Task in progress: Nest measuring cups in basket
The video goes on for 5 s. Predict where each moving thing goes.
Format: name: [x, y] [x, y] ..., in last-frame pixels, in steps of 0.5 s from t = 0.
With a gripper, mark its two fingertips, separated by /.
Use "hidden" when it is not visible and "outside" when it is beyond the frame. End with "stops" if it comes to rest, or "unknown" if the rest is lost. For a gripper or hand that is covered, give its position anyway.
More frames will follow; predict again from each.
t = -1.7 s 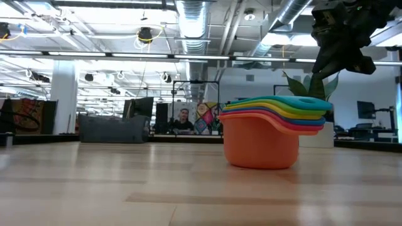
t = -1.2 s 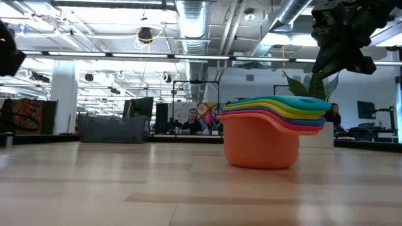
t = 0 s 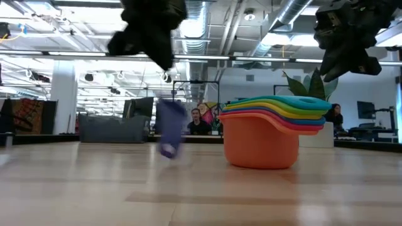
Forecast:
purple measuring cup: [171, 126] hidden hidden hidden hidden hidden hidden [251, 49] [266, 76] [276, 98] [279, 102]
robot's left gripper: [168, 70]/[170, 68] [192, 104]/[194, 103] [226, 121]/[236, 117] [233, 137]/[240, 135] [234, 150]/[241, 148] [234, 149]/[234, 148] [237, 74]/[237, 74] [232, 62]/[232, 62] [245, 94]/[245, 94] stops
robot's right gripper: [320, 75]/[326, 82] [336, 75]/[341, 83] [339, 74]/[344, 82] [344, 72]/[350, 80] [345, 71]/[351, 79] [351, 69]/[357, 77] [346, 70]/[353, 78] [342, 70]/[348, 78] [342, 68]/[348, 76] [344, 67]/[350, 76] [342, 64]/[348, 73]

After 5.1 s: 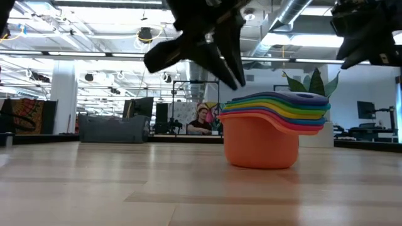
purple measuring cup: [279, 102] [279, 102] [279, 102] [279, 102] [279, 102] [279, 102] [277, 103] [274, 103] [274, 103] [274, 103] [244, 104]
stack of colorful measuring cups: [266, 130] [266, 130] [266, 130] [266, 130] [266, 130] [266, 130] [265, 130] [263, 131] [263, 131] [263, 131] [247, 133]
robot's left gripper: [242, 88]/[246, 85] [238, 52]/[246, 46] [191, 61]/[220, 41] [147, 84]/[171, 65] [177, 111]/[205, 78] [191, 125]/[216, 96] [205, 116]/[229, 87] [233, 101]/[257, 70] [231, 100]/[258, 62] [229, 107]/[256, 72] [214, 120]/[244, 85]
robot's right gripper: [339, 61]/[345, 70] [330, 42]/[332, 56] [306, 27]/[314, 60] [310, 28]/[325, 65] [324, 38]/[342, 83] [292, 73]/[318, 127] [287, 80]/[311, 130] [268, 86]/[296, 132] [302, 62]/[324, 109] [320, 114]/[335, 142] [273, 104]/[292, 133]

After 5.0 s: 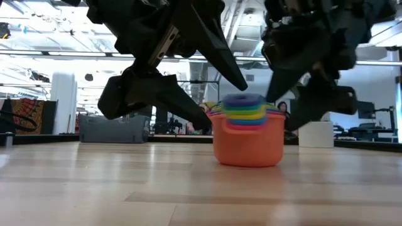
purple measuring cup: [244, 104] [241, 104] [237, 105] [235, 105] [236, 105] [237, 105] [237, 106] [237, 107] [237, 107] [233, 108] [229, 107]
robot's left gripper: [214, 120]/[244, 85] [213, 110]/[243, 77] [219, 57]/[251, 28] [223, 62]/[261, 37] [209, 99]/[250, 82] [216, 114]/[276, 91] [216, 123]/[281, 100] [219, 128]/[274, 112] [221, 131]/[265, 119] [218, 144]/[262, 133] [227, 142]/[251, 137]
robot's right gripper: [273, 104]/[292, 133] [276, 94]/[295, 125] [334, 85]/[345, 110] [379, 83]/[383, 99] [376, 85]/[380, 101] [378, 85]/[381, 101] [383, 85]/[384, 101] [385, 85]/[385, 101] [377, 87]/[377, 102] [372, 88]/[373, 102] [372, 88]/[373, 102]

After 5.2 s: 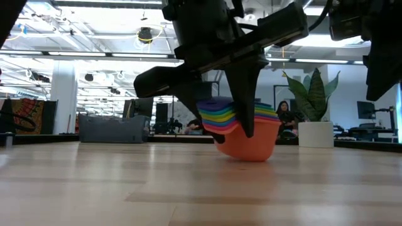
purple measuring cup: [227, 107] [229, 105] [228, 105] [225, 103] [220, 98] [215, 97] [214, 108] [220, 108] [220, 108] [221, 106] [222, 98]
stack of colorful measuring cups: [244, 131] [240, 129] [239, 128] [234, 127] [228, 124] [223, 124] [222, 133] [222, 133] [222, 133] [222, 133] [224, 129]
robot's left gripper: [227, 142]/[251, 137] [229, 142]/[250, 137] [229, 141]/[250, 136] [228, 140]/[249, 135] [213, 115]/[232, 110] [206, 128]/[228, 123] [196, 130]/[233, 120] [200, 92]/[236, 76] [162, 56]/[180, 48] [120, 57]/[128, 48] [121, 52]/[133, 38]
robot's right gripper: [372, 88]/[373, 102] [372, 88]/[373, 102] [376, 88]/[376, 103] [377, 88]/[378, 103] [378, 88]/[377, 103] [364, 74]/[365, 95] [345, 73]/[353, 108] [321, 55]/[331, 100] [268, 70]/[282, 131] [199, 84]/[217, 149] [209, 98]/[225, 151]

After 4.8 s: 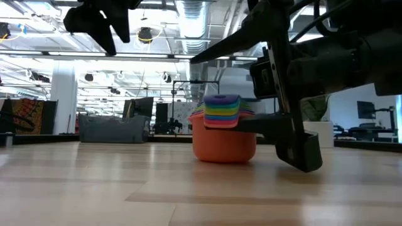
purple measuring cup: [222, 104] [220, 89] [195, 80] [169, 72] [143, 63] [151, 65] [160, 68] [137, 74] [117, 80] [119, 90] [129, 100]
stack of colorful measuring cups: [223, 132] [225, 123] [200, 108] [175, 94] [150, 79] [156, 77] [164, 77] [141, 83] [121, 89] [124, 97] [134, 107]
robot's left gripper: [117, 53]/[128, 41] [123, 51]/[135, 37] [123, 51]/[135, 37] [125, 40]/[135, 29] [118, 28]/[126, 19] [118, 30]/[124, 24] [124, 48]/[132, 44] [124, 53]/[132, 49] [120, 56]/[129, 52] stops
robot's right gripper: [206, 90]/[223, 151] [212, 109]/[223, 144] [216, 118]/[221, 136] [173, 90]/[176, 106] [130, 59]/[133, 70] [139, 62]/[141, 70] [153, 66]/[154, 73] [130, 67]/[131, 74] [108, 71]/[109, 78] [108, 81]/[110, 88] [116, 93]/[119, 99]

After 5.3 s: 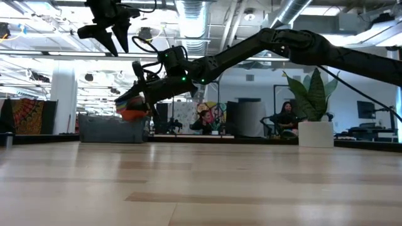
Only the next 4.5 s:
purple measuring cup: [128, 103] [129, 107] [133, 104] [122, 96] [124, 94] [114, 85] [109, 96] [114, 102] [119, 105] [121, 106]
stack of colorful measuring cups: [133, 110] [133, 113] [137, 111] [127, 104] [129, 103] [119, 95] [115, 105] [119, 111] [124, 114] [126, 115]
robot's left gripper: [120, 56]/[128, 52] [120, 56]/[128, 52] [120, 56]/[129, 52] [120, 56]/[128, 53] [120, 65]/[128, 63] [119, 69]/[127, 66] stops
robot's right gripper: [117, 97]/[119, 103] [119, 101]/[122, 108] [125, 97]/[127, 103] [109, 84]/[111, 91] [110, 86]/[112, 92] [101, 76]/[103, 83] [97, 89]/[98, 96] [103, 96]/[105, 102] [108, 98]/[109, 104] [110, 98]/[111, 105]

